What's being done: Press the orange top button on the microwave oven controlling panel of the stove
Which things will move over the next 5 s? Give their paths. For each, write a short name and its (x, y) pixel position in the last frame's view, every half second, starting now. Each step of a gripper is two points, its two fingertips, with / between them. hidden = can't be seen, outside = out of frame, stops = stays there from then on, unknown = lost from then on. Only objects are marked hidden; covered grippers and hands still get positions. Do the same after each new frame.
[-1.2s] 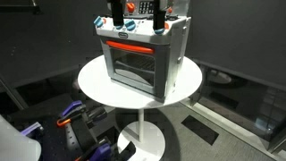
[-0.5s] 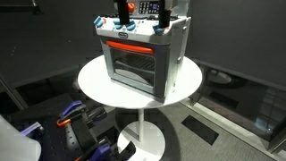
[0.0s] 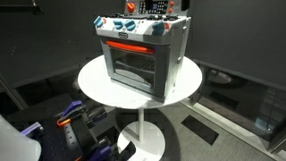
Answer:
black two-finger robot gripper: (149, 9)/(185, 10) (157, 5)/(189, 5) (161, 5)/(190, 4) (163, 5)/(190, 5) (166, 6)/(190, 6) (168, 6)/(190, 6) (170, 5)/(191, 5) (171, 5)/(192, 5) outside outside outside

